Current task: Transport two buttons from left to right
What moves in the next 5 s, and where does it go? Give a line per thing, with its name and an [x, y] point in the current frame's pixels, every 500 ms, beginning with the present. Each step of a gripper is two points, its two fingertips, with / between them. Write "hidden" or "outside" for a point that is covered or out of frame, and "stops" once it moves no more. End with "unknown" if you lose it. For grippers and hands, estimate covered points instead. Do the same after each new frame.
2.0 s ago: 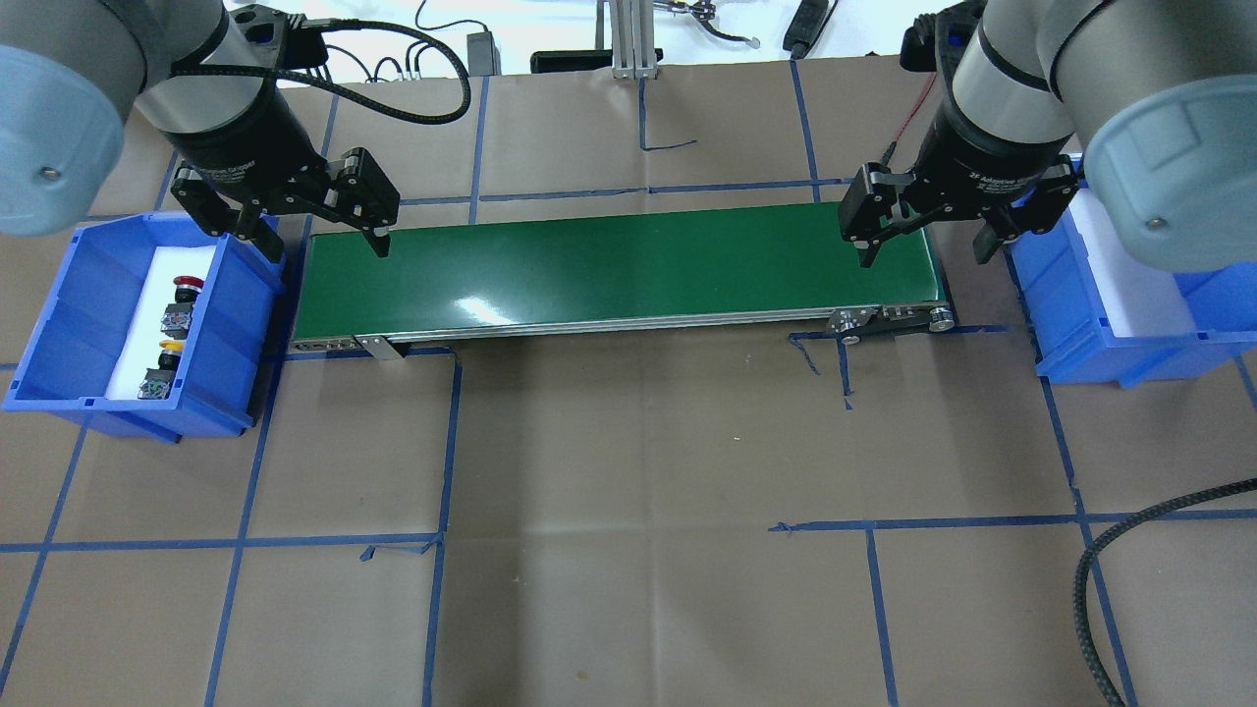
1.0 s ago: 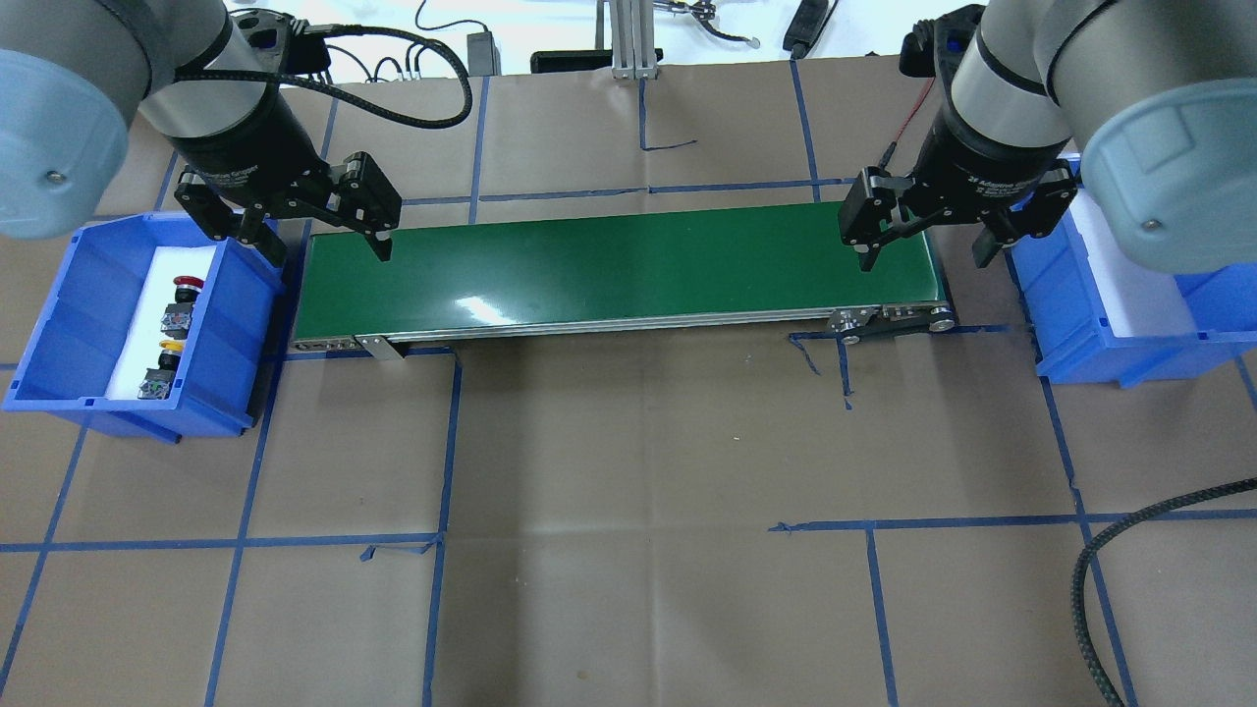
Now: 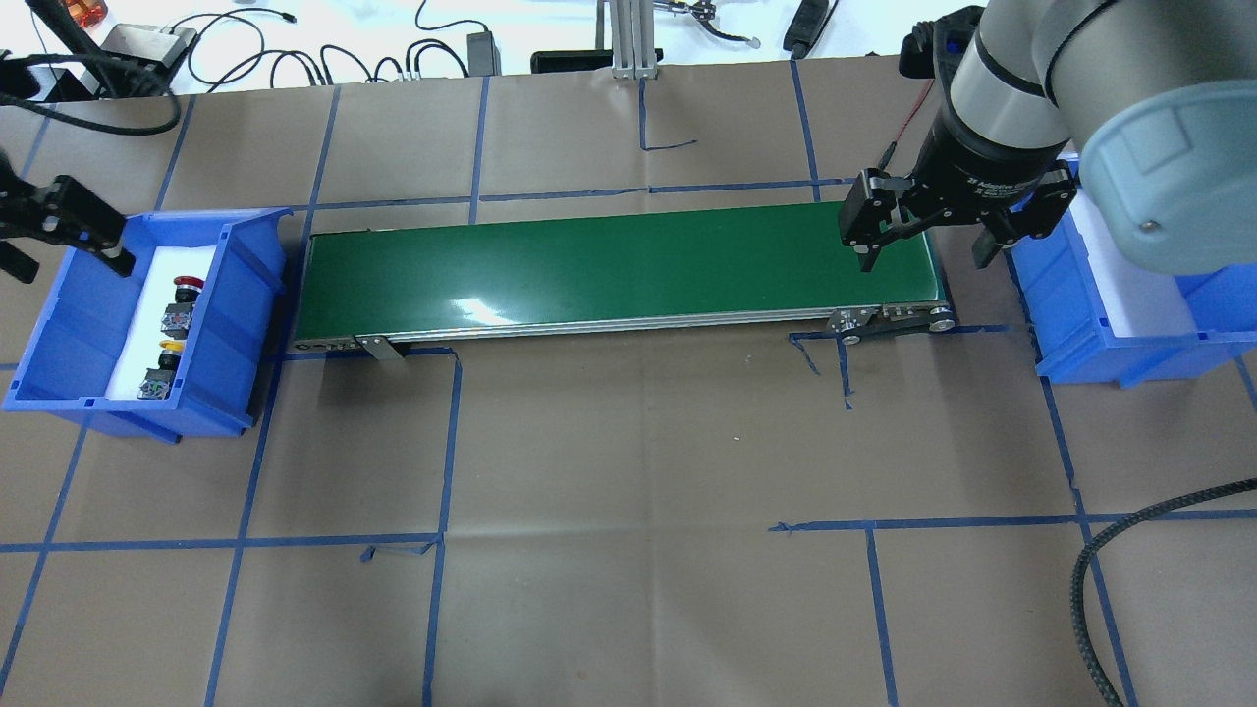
yellow-capped push button: [163, 369] [163, 369] [163, 369] [163, 369] [163, 369] [163, 369] [159, 369] [132, 353] [73, 299] [165, 242] [239, 254]
robot's left gripper: [42, 276]/[132, 269] outside/[52, 312] [27, 345]/[105, 340] [91, 369]/[162, 364] [123, 375]/[189, 371] [135, 378]/[198, 375] [149, 377]/[187, 376] [126, 355]/[155, 354] [59, 303]/[92, 301] [155, 244]/[189, 242] [271, 258]/[304, 254]
robot's right gripper: [868, 261]/[973, 259] [868, 262]/[973, 260] [868, 260]/[973, 258] [868, 259]/[973, 256] [869, 257]/[974, 255] [868, 257]/[974, 255] [872, 235]/[980, 233] stops

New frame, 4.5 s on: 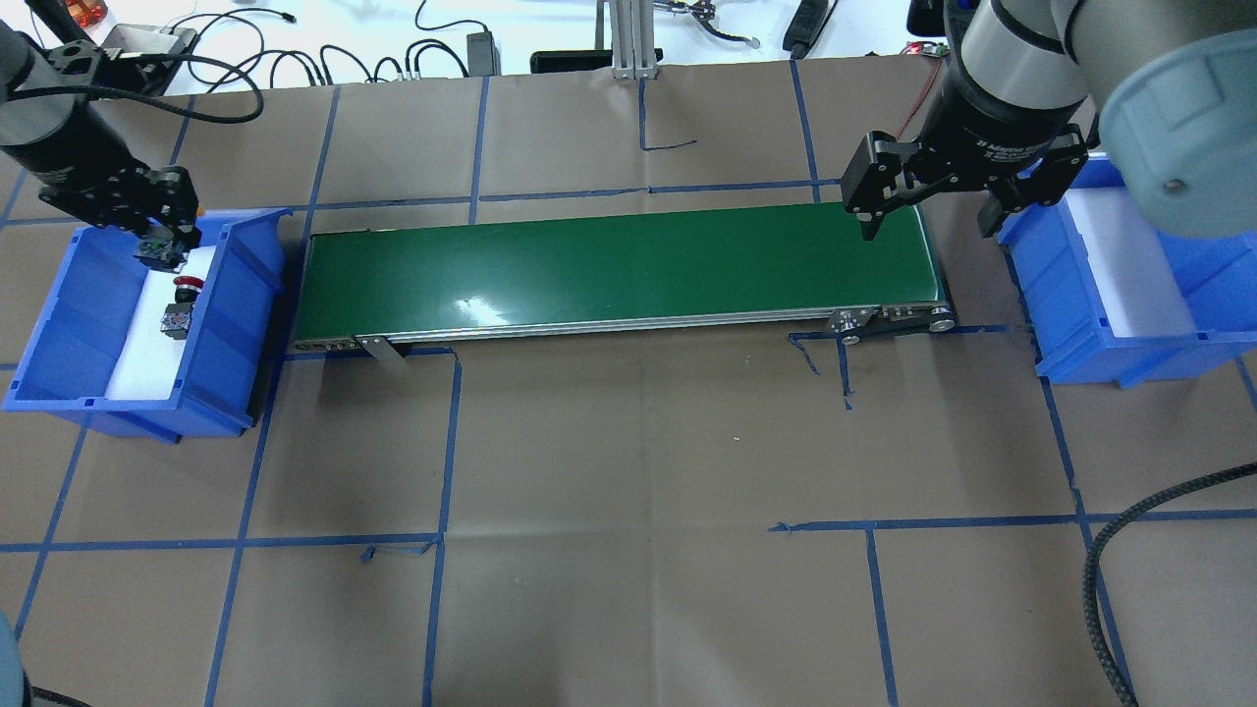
yellow-capped push button: [169, 240] [242, 254] [314, 269] [361, 276] [379, 274] [396, 273] [412, 271] [429, 270] [447, 270] [465, 269] [483, 268]
robot's left gripper: [160, 244]/[194, 242] [273, 259]/[307, 255] [324, 278]/[355, 273] [350, 282]/[379, 277] [319, 258]/[385, 246] [265, 221]/[345, 208] [194, 207]/[276, 198] [93, 232]/[171, 230] [66, 263]/[139, 262] [100, 287]/[170, 287] [128, 297]/[193, 296]

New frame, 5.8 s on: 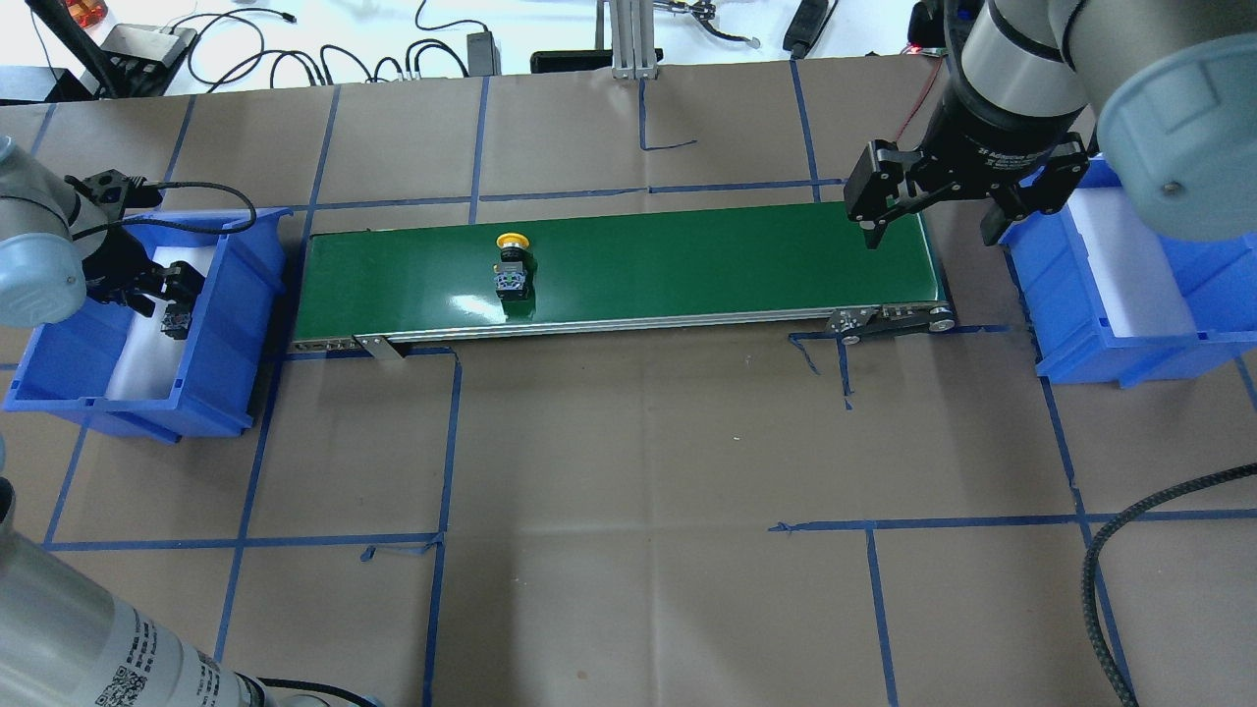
yellow-capped push button: [511, 265] [527, 264] [546, 263] [566, 262] [583, 261] [601, 259] [619, 258] [639, 257] [658, 256] [675, 254] [692, 253]
red-capped push button: [181, 306] [175, 304] [140, 283] [112, 247] [139, 217] [209, 213] [282, 239] [336, 264] [346, 273] [359, 275] [374, 275]
robot's left gripper: [150, 310]/[210, 309] [169, 312]/[198, 312] [140, 290]/[168, 290] [82, 246]/[113, 245] [125, 215]/[157, 217] [211, 206]/[243, 208] [293, 235]/[324, 237] [327, 265]/[355, 268] [339, 281]/[367, 283] [322, 264]/[375, 269] [279, 210]/[351, 217]

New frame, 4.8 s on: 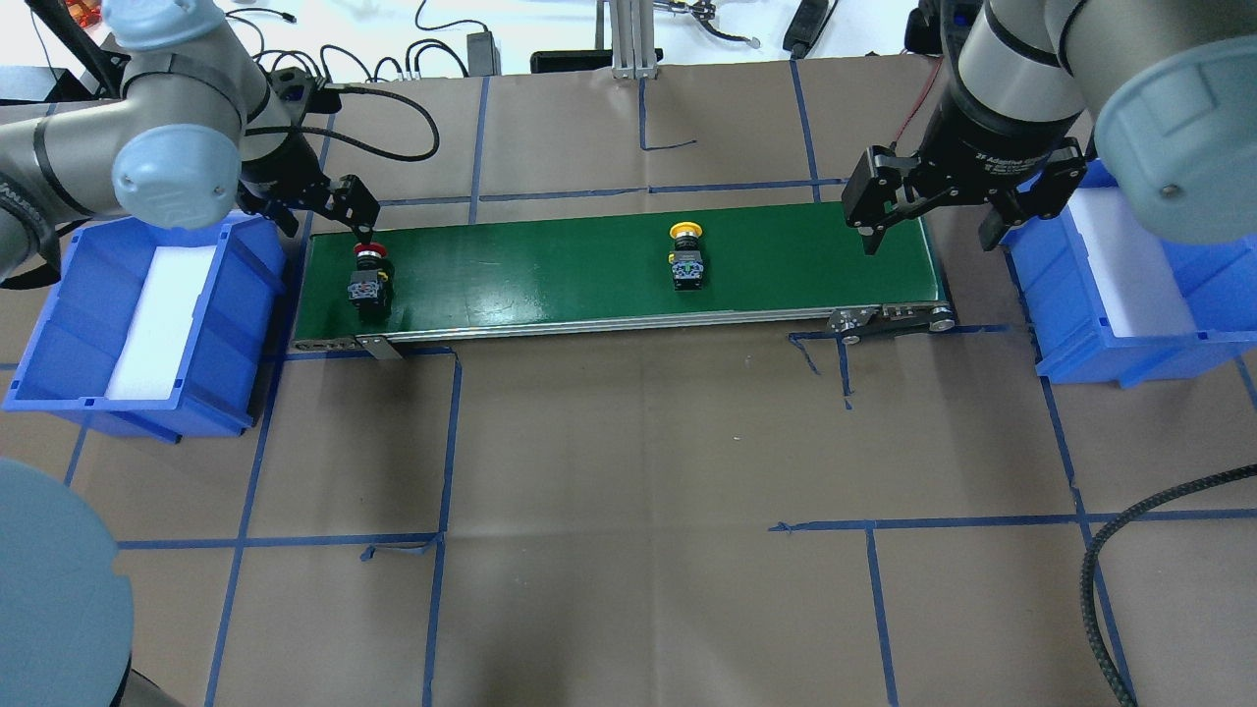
yellow-capped push button: [685, 253] [703, 252] [722, 251] [741, 250] [759, 249] [776, 248] [793, 247] [810, 247] [842, 243] [997, 211] [1165, 184]
red-capped push button: [367, 275] [385, 275] [404, 274] [421, 273] [437, 272] [454, 271] [472, 269] [488, 269] [505, 267] [522, 266] [538, 265]
robot's left gripper: [298, 233]/[367, 240] [261, 191]/[339, 197] [302, 203]/[389, 211] [297, 247]/[388, 253] stops
robot's right gripper: [872, 244]/[979, 242] [865, 242]/[968, 239] [840, 211]/[933, 209] [812, 196]/[892, 195] [793, 194]/[868, 195] [771, 205]/[843, 210] [779, 225]/[849, 228] [785, 242]/[854, 243] [821, 246]/[863, 244] [944, 192]/[979, 188] [1158, 182]/[1197, 173]

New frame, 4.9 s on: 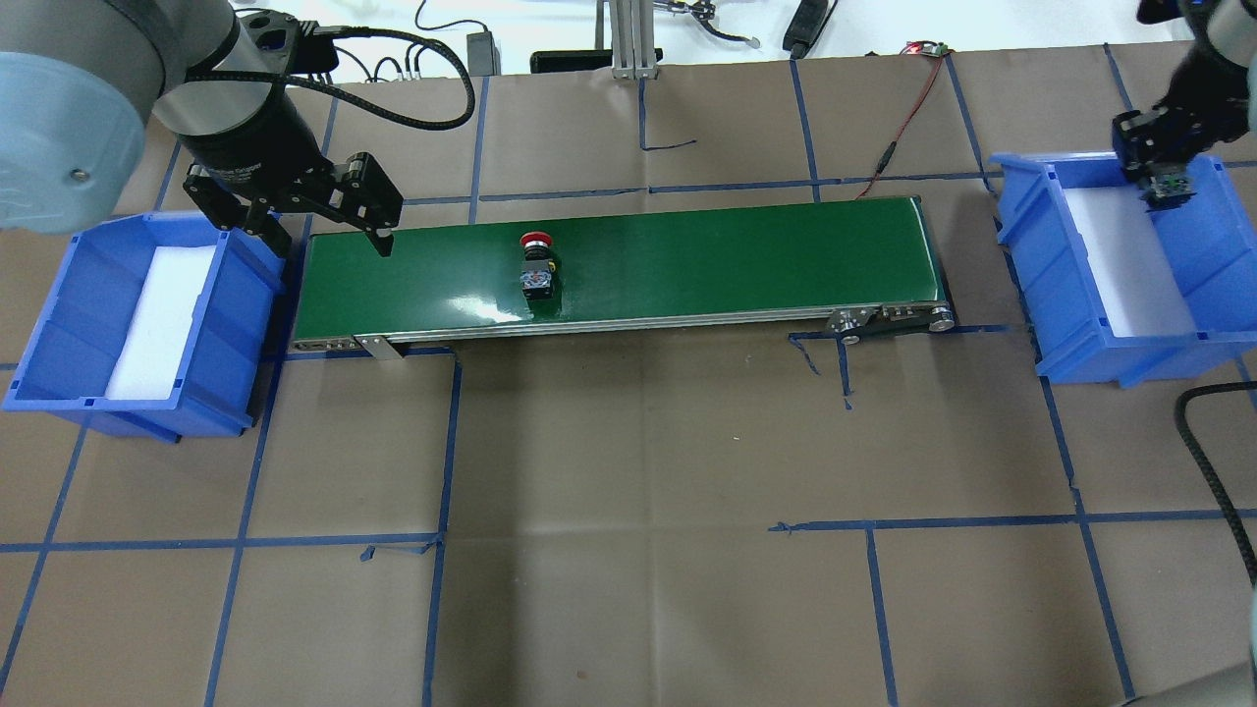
yellow-capped push button: [1159, 177] [1198, 240] [1150, 281] [1128, 304] stops
red-capped push button: [536, 265] [553, 263] [572, 263] [589, 261] [608, 260] [627, 258] [646, 257] [664, 256] [682, 255] [700, 253] [721, 253]
robot's right gripper: [1141, 176]/[1180, 167] [1176, 239]/[1213, 232] [1126, 280]/[1158, 275] [1103, 311]/[1134, 306] [1096, 308]/[1150, 301] [1121, 264]/[1200, 253] [1136, 168]/[1225, 167] [1091, 145]/[1190, 139] [959, 154]/[1056, 149] [925, 165]/[1020, 165] [876, 183]/[966, 180]

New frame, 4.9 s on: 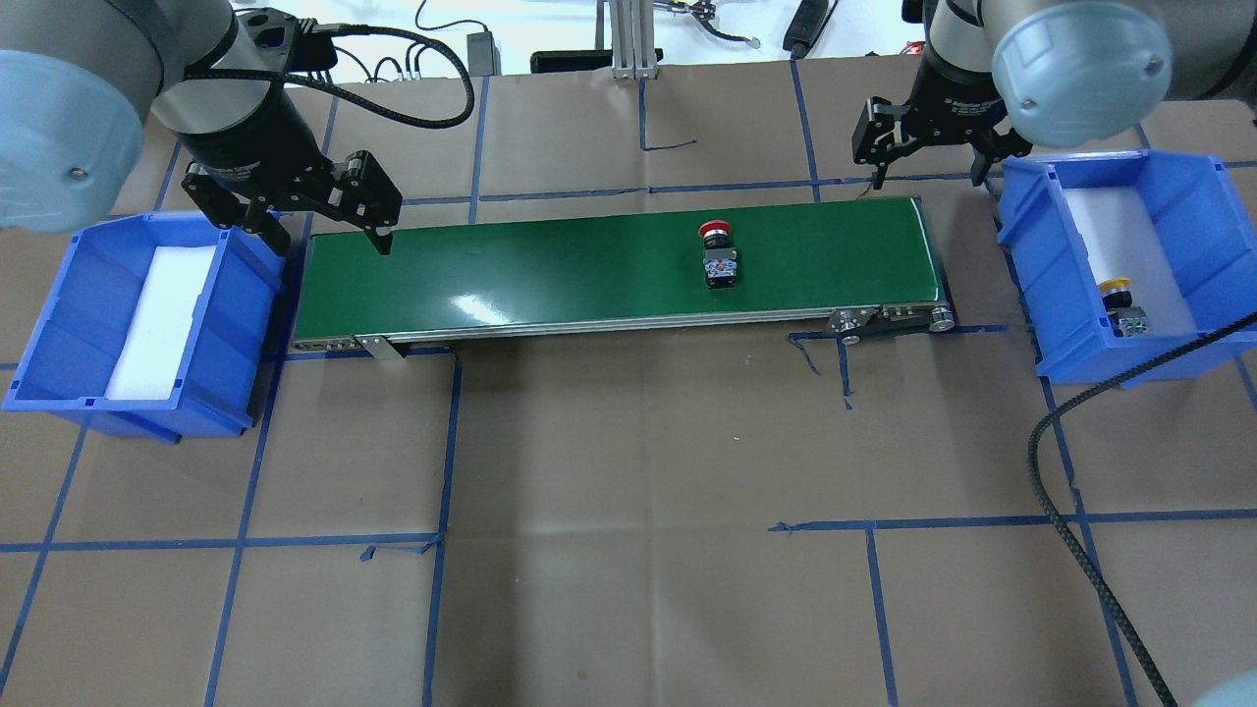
red-capped push button: [719, 253] [735, 251] [755, 249] [773, 248] [792, 247] [811, 247] [833, 242] [895, 217] [1095, 159] [1173, 153] [1135, 193]
robot's right gripper: [882, 181]/[972, 179] [841, 193]/[926, 190] [813, 187]/[891, 188] [800, 207]/[874, 208] [790, 230]/[863, 231] [788, 244]/[857, 245] [800, 251]/[850, 251] [867, 212]/[900, 210] [1080, 131]/[1121, 128] [1172, 158]/[1211, 157] [1117, 197]/[1149, 197]

